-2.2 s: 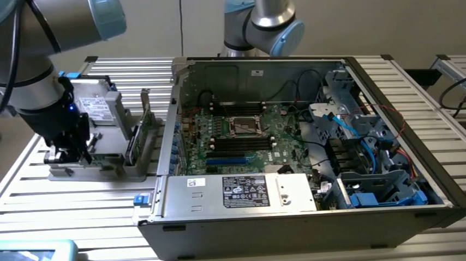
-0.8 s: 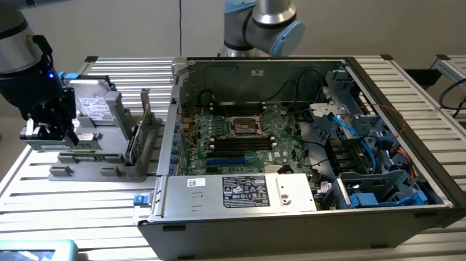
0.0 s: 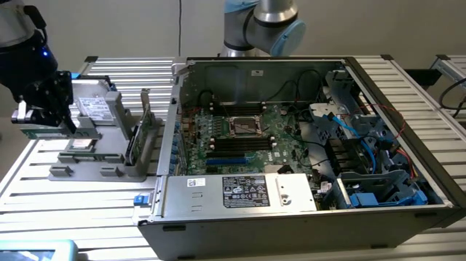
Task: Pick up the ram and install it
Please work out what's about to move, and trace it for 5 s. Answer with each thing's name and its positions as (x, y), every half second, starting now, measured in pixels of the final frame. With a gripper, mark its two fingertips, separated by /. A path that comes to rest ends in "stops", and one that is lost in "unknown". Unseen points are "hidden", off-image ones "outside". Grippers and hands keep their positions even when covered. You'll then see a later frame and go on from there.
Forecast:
green RAM stick: (61, 133) (61, 126) (63, 119) (68, 112) (78, 108) (91, 105) (106, 104) (121, 103) (134, 103) (149, 103) (164, 102)
gripper: (69, 131)/(69, 133) (71, 125)/(70, 126) (73, 117)/(72, 118) (79, 109)/(78, 110) (89, 104)/(89, 105) (103, 102)/(103, 103) (118, 101)/(118, 102) (134, 101)/(133, 102) (148, 100)/(148, 102) (163, 100)/(163, 101) (178, 100)/(178, 101)

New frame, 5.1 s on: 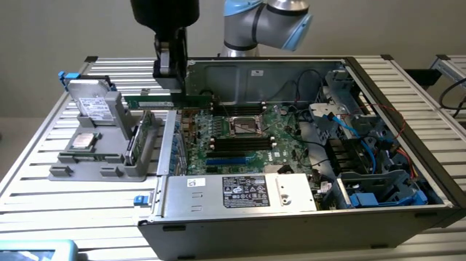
green RAM stick: (167, 102) (181, 101) (195, 100) (209, 99) (223, 98) (228, 95) (234, 92) (236, 89) (239, 87) (242, 84) (243, 82)
gripper: (181, 100)/(181, 101) (195, 100)/(195, 101) (210, 100)/(210, 101) (224, 98)/(224, 99) (234, 95)/(235, 96) (240, 93)/(240, 94) (244, 89)/(245, 90) (248, 86)/(248, 87) (251, 84)/(251, 85) (253, 81)/(253, 82) (253, 79)/(253, 80)

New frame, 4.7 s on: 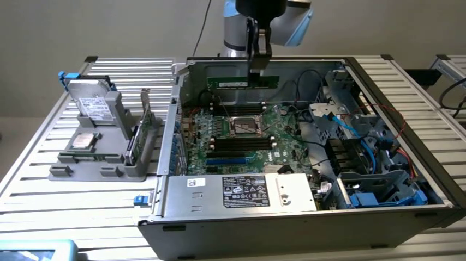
green RAM stick: (243, 83) (243, 81) (243, 81) (243, 81) (243, 82) (243, 82) (243, 82) (243, 82) (242, 85) (242, 88) (242, 92)
gripper: (253, 80)/(253, 81) (253, 78)/(253, 79) (252, 78)/(253, 79) (252, 79)/(252, 80) (252, 79)/(252, 80) (252, 79)/(252, 80) (252, 79)/(252, 80) (252, 80)/(252, 81) (251, 82)/(251, 83) (251, 86)/(251, 87) (251, 90)/(251, 91)

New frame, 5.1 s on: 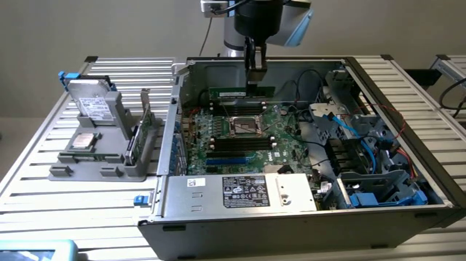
green RAM stick: (242, 93) (242, 96) (242, 99) (241, 102) (241, 105) (241, 107) (242, 110) stops
gripper: (250, 91)/(251, 91) (250, 94)/(250, 95) (250, 97)/(251, 98) (250, 100)/(250, 101) (250, 104)/(251, 104) (252, 107)/(252, 108) (252, 110)/(252, 111) stops

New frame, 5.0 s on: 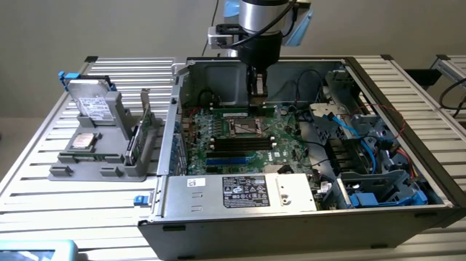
green RAM stick: (242, 113) (243, 115) (243, 117) (243, 119) (243, 121) (244, 123) (244, 125) (244, 128) (244, 130) stops
gripper: (252, 111)/(252, 112) (252, 112)/(252, 113) (252, 114)/(252, 115) (252, 117)/(252, 118) (252, 119)/(252, 120) (252, 121)/(252, 122) (252, 124)/(252, 124) (252, 126)/(252, 127) (252, 128)/(252, 129) stops

